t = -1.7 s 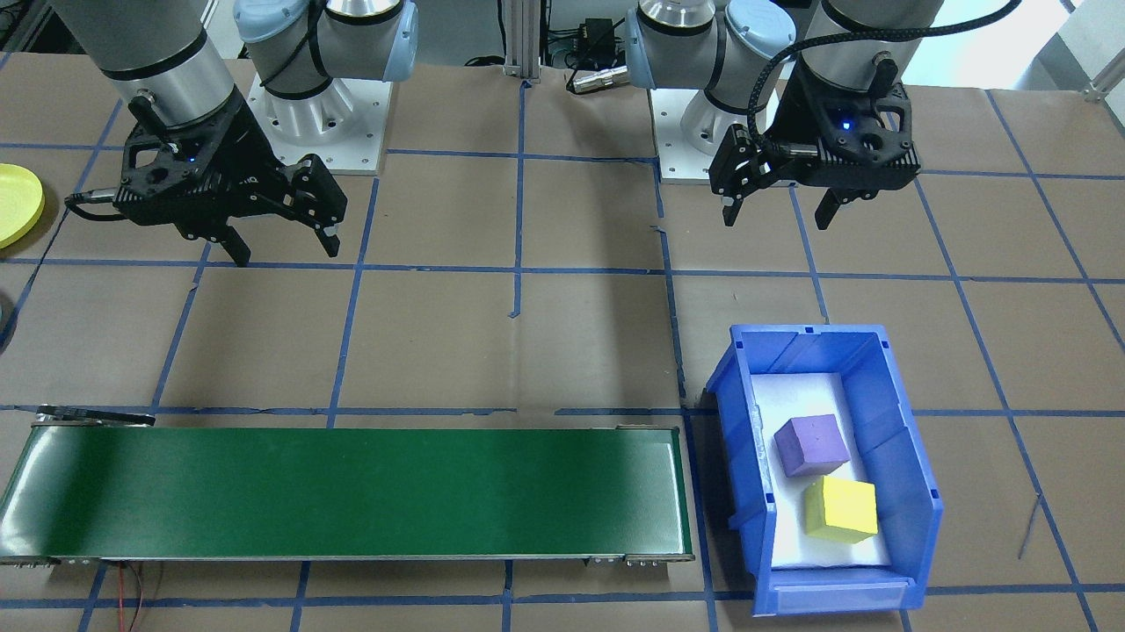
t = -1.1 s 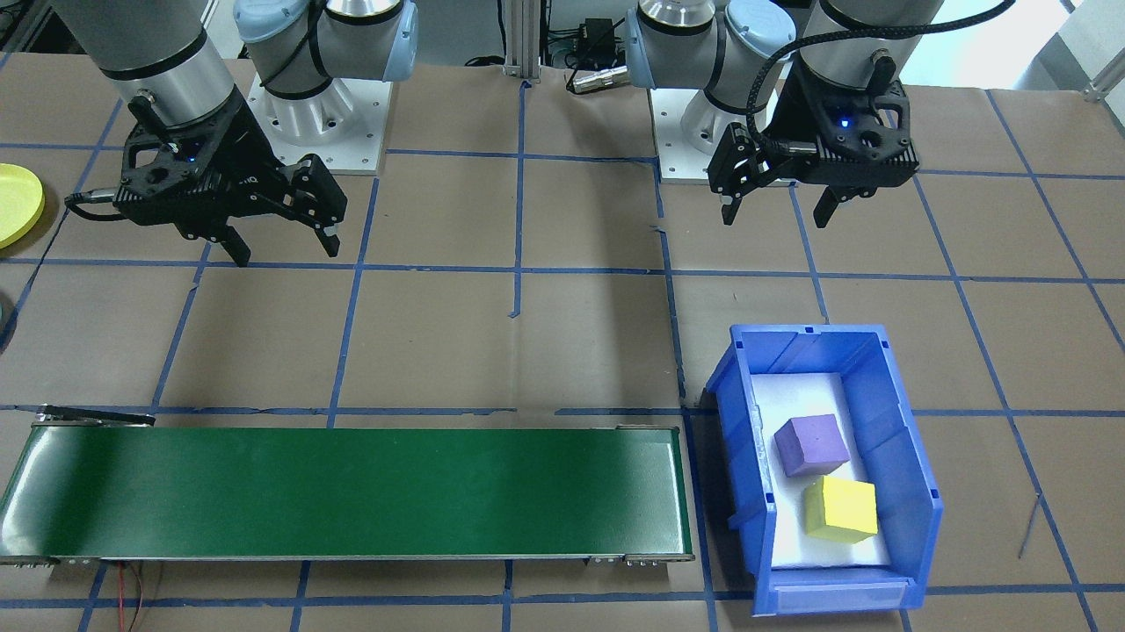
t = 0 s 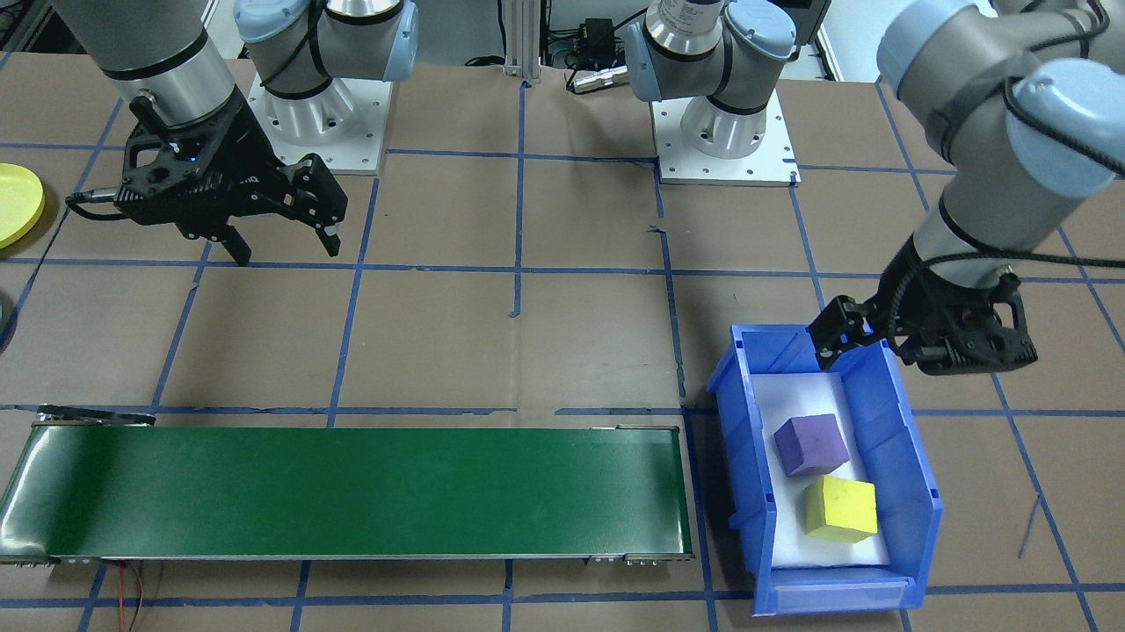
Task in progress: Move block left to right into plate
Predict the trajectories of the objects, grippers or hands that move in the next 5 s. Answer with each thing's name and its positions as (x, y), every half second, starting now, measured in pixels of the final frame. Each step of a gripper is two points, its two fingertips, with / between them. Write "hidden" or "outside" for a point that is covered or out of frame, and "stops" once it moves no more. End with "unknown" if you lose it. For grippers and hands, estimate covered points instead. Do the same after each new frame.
purple block: (810, 444) (810, 444) (810, 444) (810, 444) (810, 444) (810, 444) (811, 444) (812, 444) (782, 443) (740, 441) (700, 443)
right gripper: (824, 365)/(914, 372) (812, 397)/(898, 413) (800, 429)/(882, 453) (796, 441)/(871, 465) (792, 450)/(861, 469) (788, 456)/(853, 470) (792, 458)/(850, 468) (797, 460)/(846, 466) (765, 456)/(815, 462) (719, 450)/(773, 457) (675, 450)/(731, 457)

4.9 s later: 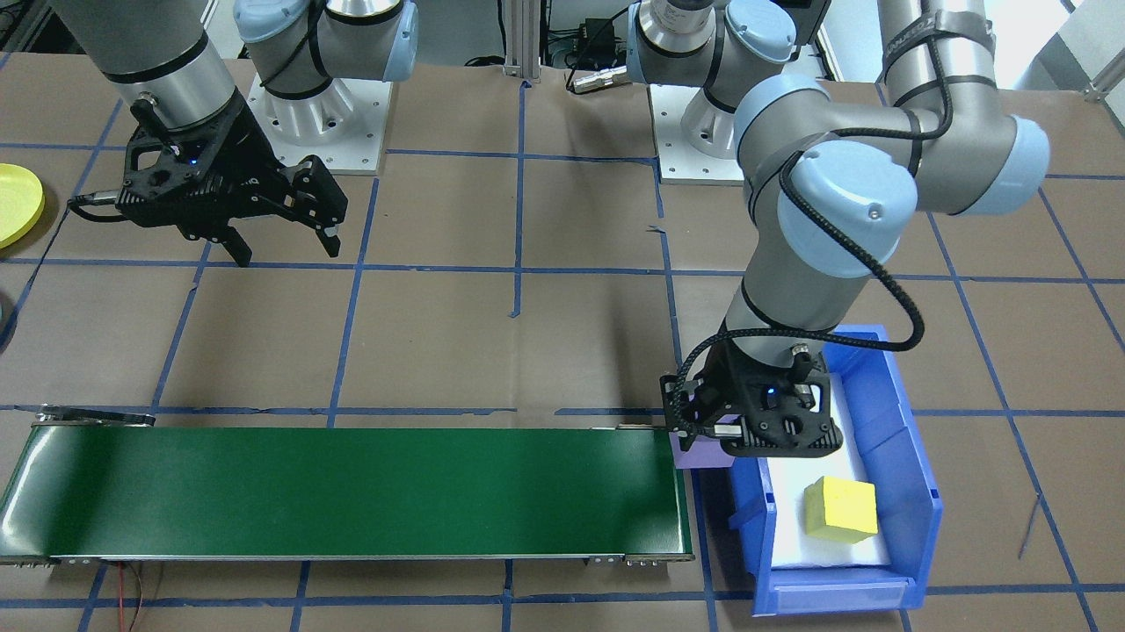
purple block: (707, 439) (670, 460) (633, 481) (604, 486) (577, 486) (551, 486) (523, 486) (495, 486) (467, 486) (438, 486) (409, 486)
right gripper: (682, 446)/(738, 453) (644, 465)/(701, 473) (607, 484)/(664, 492) (659, 485)/(723, 497) (739, 481)/(811, 498) (800, 479)/(878, 501) (801, 485)/(877, 512) (803, 492)/(875, 522) (804, 496)/(873, 529) (805, 498)/(871, 531) (795, 482)/(860, 510)

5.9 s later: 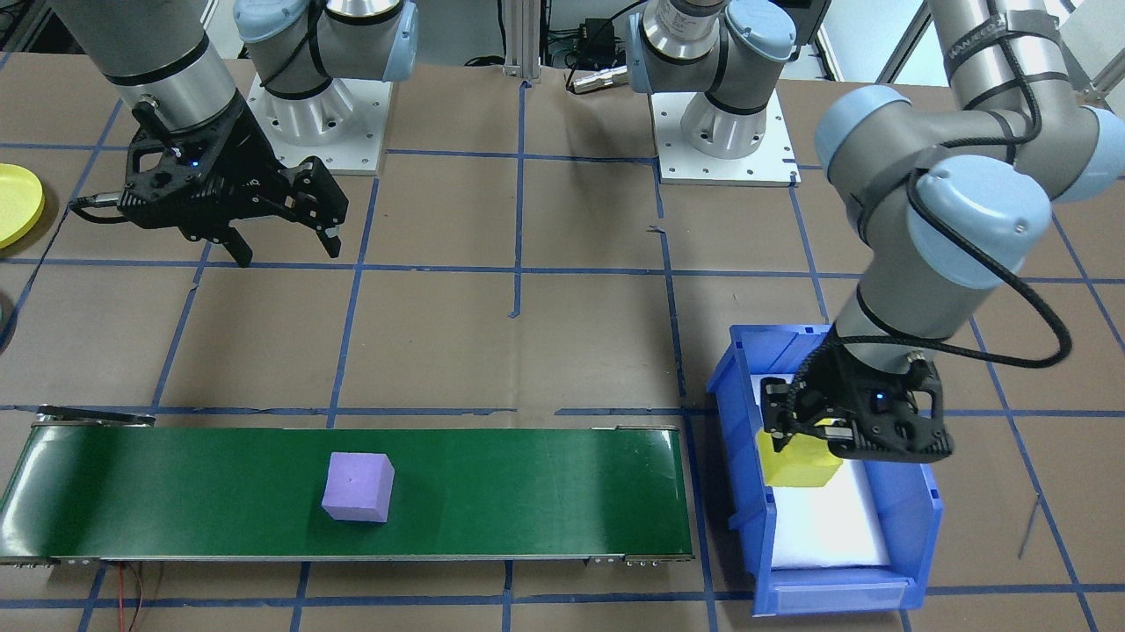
purple block: (359, 486) (330, 486) (302, 486) (274, 486) (247, 486) (220, 486) (193, 486) (163, 485) (134, 485) (117, 488) (99, 491)
yellow block: (798, 453) (723, 462) (649, 472) (626, 475) (613, 476) (587, 476) (561, 476) (534, 476) (505, 476) (478, 477) (450, 477)
left gripper: (244, 265)/(336, 255) (245, 265)/(336, 255) (246, 265)/(336, 255) (246, 265)/(336, 255) (245, 265)/(334, 255) (241, 266)/(331, 256) (238, 267)/(327, 258) (153, 313)/(239, 311) (69, 367)/(149, 372) (71, 414)/(134, 414) (73, 461)/(119, 457)
right gripper: (772, 444)/(837, 460) (695, 456)/(758, 472) (618, 468)/(680, 483) (596, 467)/(659, 484) (612, 441)/(679, 458) (667, 377)/(740, 387) (722, 314)/(800, 317) (749, 267)/(834, 268) (766, 229)/(858, 229) (766, 223)/(860, 224) (765, 218)/(862, 219)

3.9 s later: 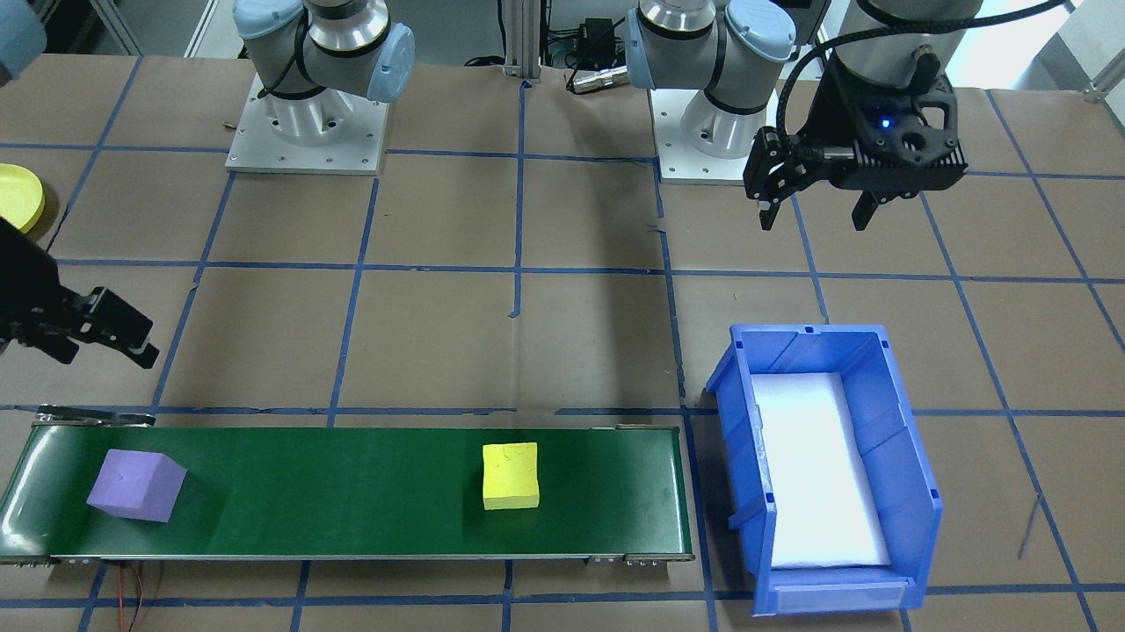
purple block: (137, 485) (120, 488) (102, 491) (82, 485) (54, 443) (25, 401) (0, 363) hidden hidden hidden hidden
yellow block: (510, 476) (482, 476) (455, 477) (427, 477) (401, 477) (375, 476) (348, 476) (317, 476) (286, 476) (257, 476) (228, 476)
left gripper: (69, 360)/(151, 365) (70, 407)/(136, 408) (72, 454)/(121, 450) (74, 492)/(109, 485) outside outside outside outside outside outside outside

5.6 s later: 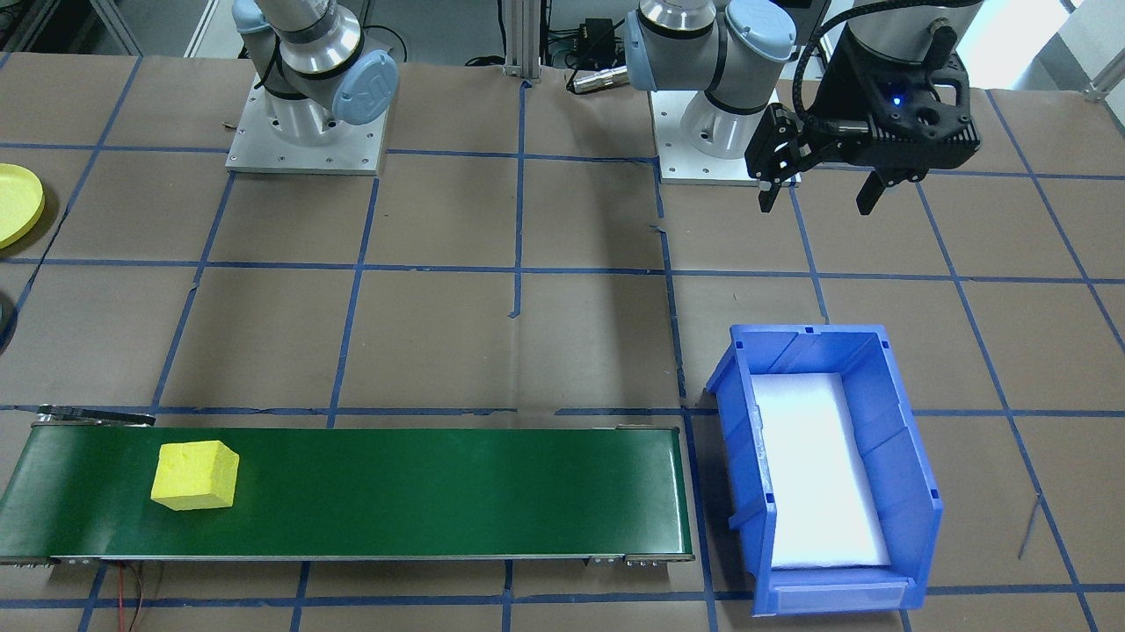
yellow block: (195, 476) (165, 476) (138, 473) (119, 465) (102, 458) hidden hidden hidden hidden (0, 205) (0, 205)
left gripper: outside outside (50, 470)/(122, 446) (62, 472)/(125, 456) (74, 474)/(128, 465) outside outside outside outside outside outside

